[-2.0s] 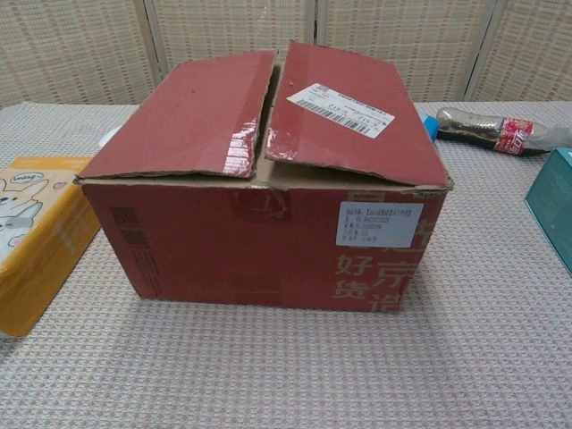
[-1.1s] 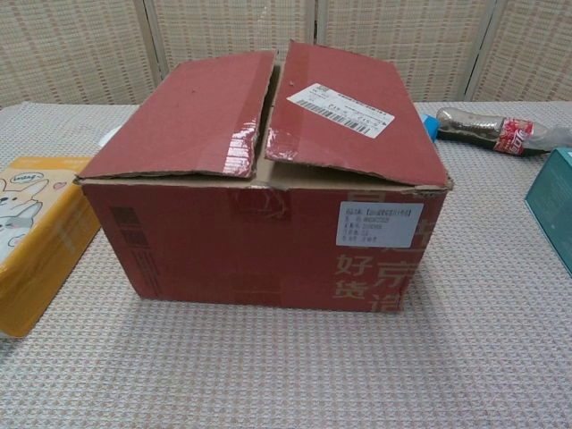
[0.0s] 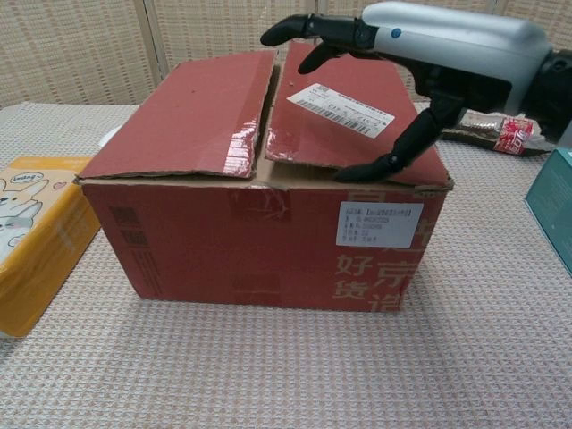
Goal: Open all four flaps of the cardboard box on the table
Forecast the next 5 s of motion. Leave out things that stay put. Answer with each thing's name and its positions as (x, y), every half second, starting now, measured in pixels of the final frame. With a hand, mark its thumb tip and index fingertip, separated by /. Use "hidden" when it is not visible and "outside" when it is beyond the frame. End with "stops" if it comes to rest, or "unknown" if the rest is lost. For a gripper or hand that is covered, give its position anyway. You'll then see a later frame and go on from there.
red cardboard box: (265, 179) (265, 179) (267, 178) (282, 174) (284, 174) (284, 179) (282, 180) (282, 180) (282, 180) (282, 180) (274, 180)
left robot hand: outside outside outside outside outside outside (97, 117)/(157, 62) (226, 131)/(280, 104) (264, 159)/(305, 126) (257, 169)/(284, 140) (244, 130)/(264, 105)
right robot hand: (335, 177)/(262, 40) (298, 181)/(236, 57) (307, 162)/(252, 34) (428, 97)/(420, 0) outside outside outside outside outside outside outside

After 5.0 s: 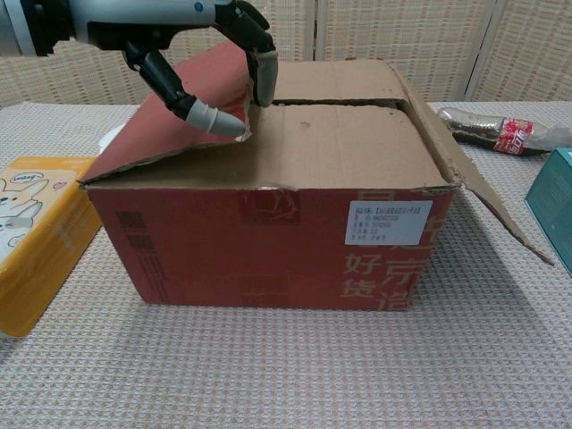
left robot hand: (244, 130)/(264, 105) (182, 25)/(206, 10) outside outside outside outside (81, 48)/(97, 37) (79, 54)/(99, 38) (68, 62)/(88, 46) (55, 66)/(77, 50) (46, 70)/(68, 53)
right robot hand: outside outside outside outside outside outside (435, 94)/(416, 5) (360, 107)/(320, 15) (332, 84)/(297, 9) (318, 51)/(290, 0) outside

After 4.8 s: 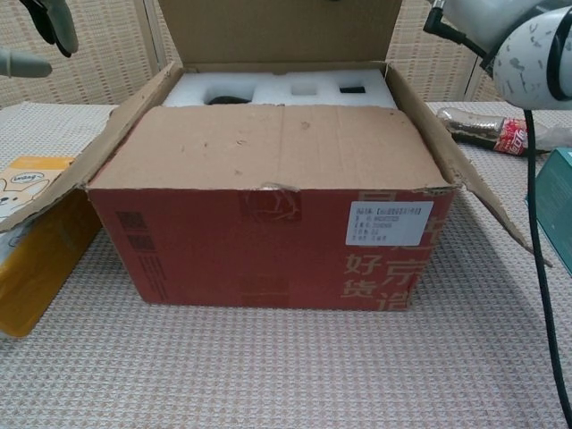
left robot hand: (50, 69)/(72, 52) (41, 72)/(62, 55) (34, 74)/(55, 57) (40, 70)/(62, 54) (46, 76)/(67, 59) (46, 82)/(65, 65) (43, 82)/(62, 65) (46, 80)/(65, 63) (38, 77)/(55, 60) outside outside
right robot hand: outside outside outside outside (425, 98)/(372, 21) (416, 116)/(361, 43) (398, 137)/(342, 73) (392, 124)/(339, 70) (407, 73)/(352, 37) (429, 26)/(386, 9) (473, 21)/(429, 33)

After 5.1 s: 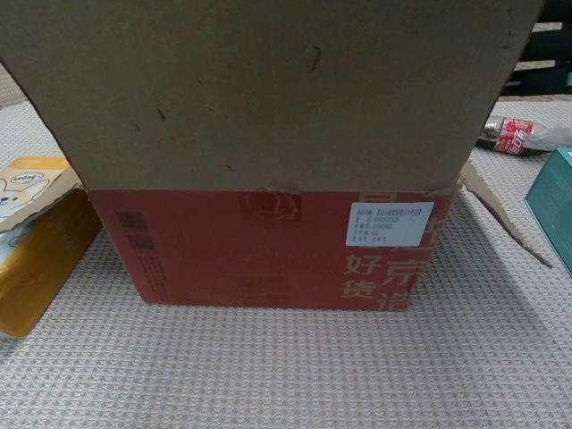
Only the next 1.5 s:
red cardboard box: (272, 168) (270, 205) (270, 213) (270, 213)
right robot hand: (483, 22)/(438, 40) (523, 30)/(505, 100) (548, 14)/(529, 70) outside

